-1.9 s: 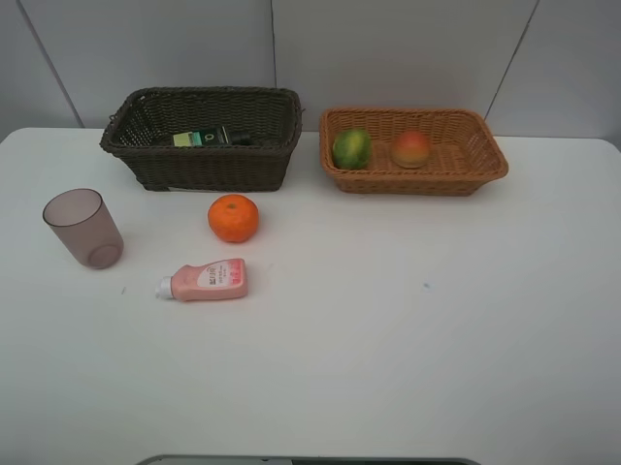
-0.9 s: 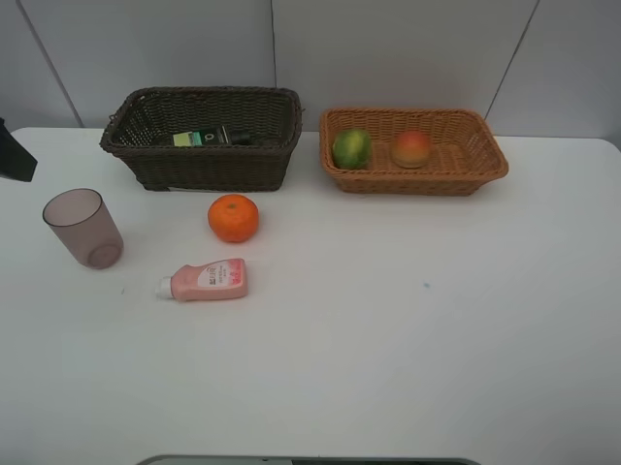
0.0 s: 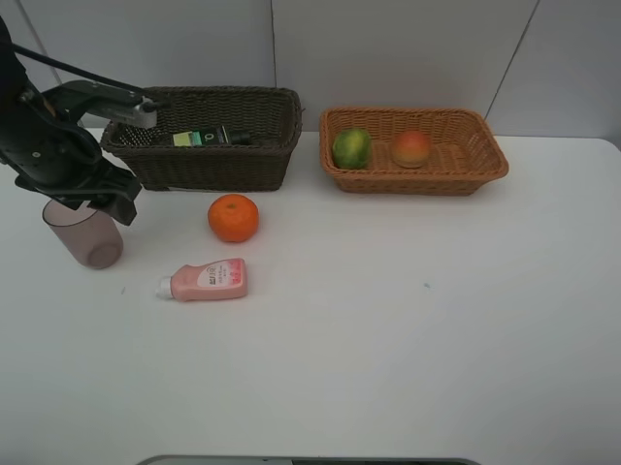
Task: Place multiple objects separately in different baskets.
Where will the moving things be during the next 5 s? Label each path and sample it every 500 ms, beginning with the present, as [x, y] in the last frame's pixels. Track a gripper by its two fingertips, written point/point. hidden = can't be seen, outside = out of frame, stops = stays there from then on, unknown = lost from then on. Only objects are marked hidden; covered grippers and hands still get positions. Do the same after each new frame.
translucent pink cup: [83, 228] [83, 228] [83, 228] [84, 228] [86, 229] [86, 229] [86, 208] [91, 134] [96, 60] [128, 86] [159, 110]
black robot gripper: [75, 209]/[127, 225] [82, 222]/[132, 238] [92, 236]/[138, 252] [102, 243]/[135, 255] [113, 243]/[129, 251] [110, 239]/[128, 247] [108, 214]/[127, 220] [113, 136]/[133, 142] [117, 58]/[139, 63] [146, 86]/[165, 90] [172, 113]/[189, 116]

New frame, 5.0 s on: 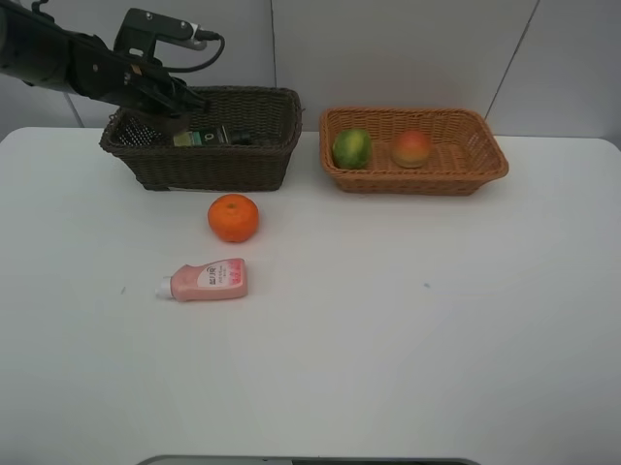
black robot gripper: [172, 112]/[188, 115] [170, 117]/[194, 119] [176, 123]/[205, 129] [181, 130]/[215, 138] [188, 140]/[223, 154] [198, 188]/[219, 210] [189, 233]/[204, 254] [193, 249]/[204, 271] [200, 259]/[209, 284] [202, 267]/[210, 294] [202, 269]/[210, 301]

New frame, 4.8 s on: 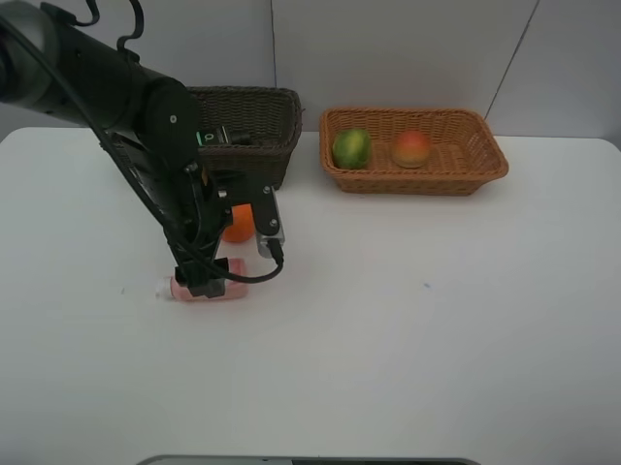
pink bottle with white cap: [205, 281] [205, 281] [205, 281] [205, 281] [205, 281] [205, 280] [206, 279] [210, 262] [224, 203] [219, 115] [220, 97]
black robot gripper: [201, 268]/[209, 297] [204, 271]/[212, 308] [207, 272]/[216, 311] [210, 270]/[219, 304] [207, 271]/[214, 310] [205, 271]/[211, 314] [206, 272]/[212, 313] [210, 255]/[219, 294] [226, 196]/[245, 224] [199, 106]/[243, 116] [200, 89]/[246, 96]

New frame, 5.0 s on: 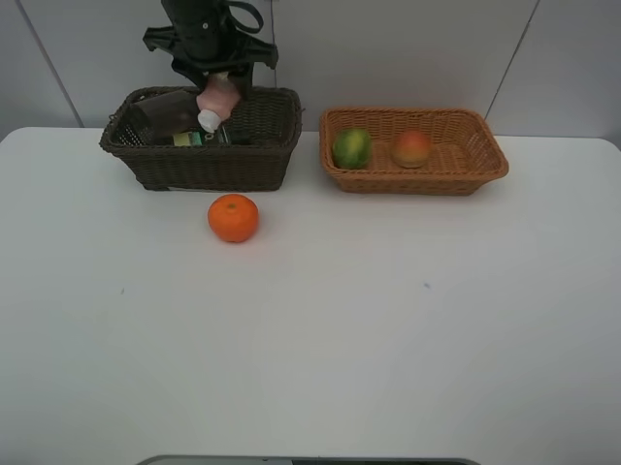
pink bottle with white cap: [220, 96] [239, 110] [248, 122] [252, 129] [256, 137] [258, 141] [258, 141] [258, 141] hidden [258, 141] [258, 141]
black robot gripper: [201, 88]/[246, 95] [222, 101]/[264, 110] [229, 106]/[271, 116] [228, 100]/[273, 109] [227, 94]/[276, 103] [232, 93]/[285, 106] [249, 101]/[303, 126] [241, 129]/[297, 157] [202, 182]/[266, 199] [192, 202]/[256, 209] [200, 208]/[260, 213]

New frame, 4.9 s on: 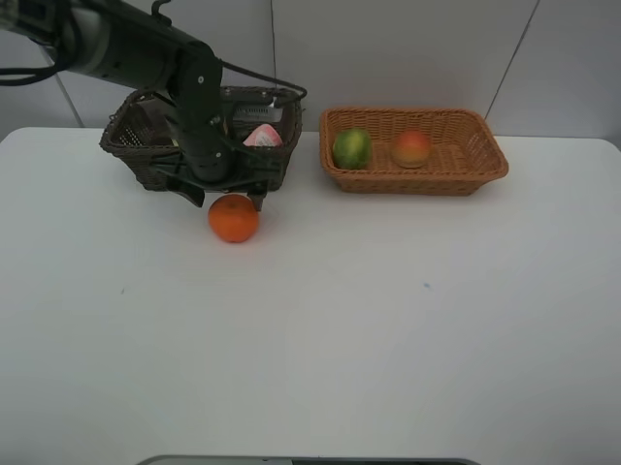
orange: [233, 218] [234, 219] [234, 219] [233, 220] [233, 220] [242, 211] [299, 165] [369, 117] [386, 124] [399, 130] [396, 136]
black robot gripper: [199, 206]/[259, 211] [203, 217]/[262, 223] [207, 226]/[263, 232] [208, 227]/[261, 232] [207, 227]/[261, 232] [216, 216]/[270, 227] [271, 163]/[329, 183] [343, 111]/[396, 139] [369, 117]/[405, 155] [388, 122]/[412, 167] [386, 119]/[409, 167]

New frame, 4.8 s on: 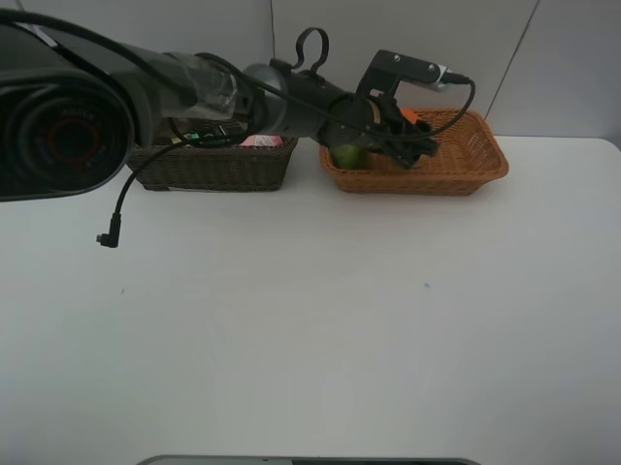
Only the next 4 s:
orange: [397, 130] [393, 148] [395, 153] stops
red-yellow peach: [410, 149] [422, 145] stops
black robot gripper: [386, 120]/[409, 167] [385, 117]/[408, 169] [349, 97]/[383, 119] [164, 83]/[227, 89] outside outside outside outside outside

